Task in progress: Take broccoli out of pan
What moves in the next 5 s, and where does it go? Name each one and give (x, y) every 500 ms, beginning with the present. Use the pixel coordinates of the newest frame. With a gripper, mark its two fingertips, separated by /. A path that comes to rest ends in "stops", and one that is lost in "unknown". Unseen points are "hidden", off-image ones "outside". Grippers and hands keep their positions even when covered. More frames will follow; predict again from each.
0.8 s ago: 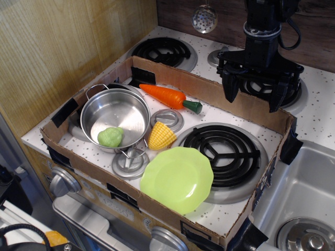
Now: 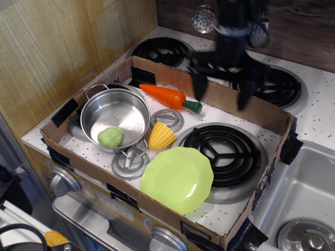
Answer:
green toy broccoli: (110, 137) (110, 137) (110, 137) (110, 137) (108, 138) (105, 139) (102, 140) (100, 127) (127, 92) (179, 86) (225, 101)
silver metal pan: (116, 120) (116, 120) (116, 120) (116, 120) (113, 120) (110, 121) (106, 122) (102, 126) stops
black robot gripper: (199, 100)/(241, 109) (160, 96)/(202, 105) (118, 103)/(157, 114) (92, 115)/(129, 127) (90, 124)/(122, 133) (91, 131)/(118, 139) (92, 138)/(114, 144) (96, 124)/(112, 131) (123, 90)/(141, 97) (173, 83)/(192, 89) (217, 99)/(237, 104)

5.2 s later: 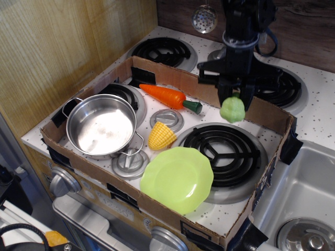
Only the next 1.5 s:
green toy broccoli: (233, 108) (237, 118) (236, 117) (237, 121)
black robot gripper: (224, 107)/(244, 111) (230, 116)/(248, 120) (229, 115)/(247, 118) (218, 117)/(252, 122)

